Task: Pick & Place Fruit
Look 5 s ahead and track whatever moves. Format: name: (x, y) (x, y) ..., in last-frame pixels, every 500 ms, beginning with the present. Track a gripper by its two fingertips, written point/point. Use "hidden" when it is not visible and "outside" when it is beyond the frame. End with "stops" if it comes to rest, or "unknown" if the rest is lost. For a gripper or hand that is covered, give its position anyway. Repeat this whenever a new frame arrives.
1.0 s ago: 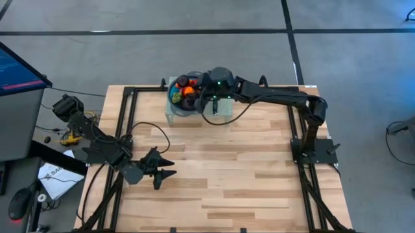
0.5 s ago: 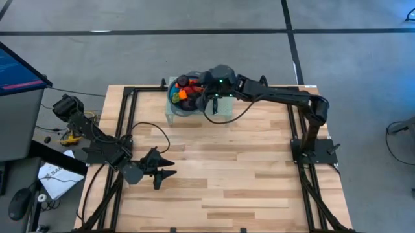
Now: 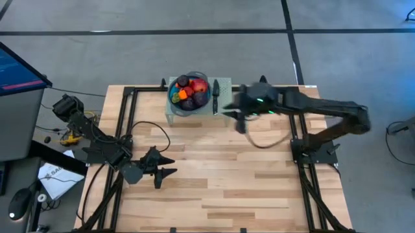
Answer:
robot's left gripper: (175, 162)/(177, 170) (175, 160)/(178, 168) (180, 151)/(183, 158) (178, 130)/(179, 138) (162, 133)/(162, 140) (165, 136)/(165, 139) (167, 139)/(167, 141) (163, 137)/(163, 140) stops
robot's right gripper: (219, 112)/(220, 107) (252, 138)/(252, 137) (262, 138)/(262, 138) stops

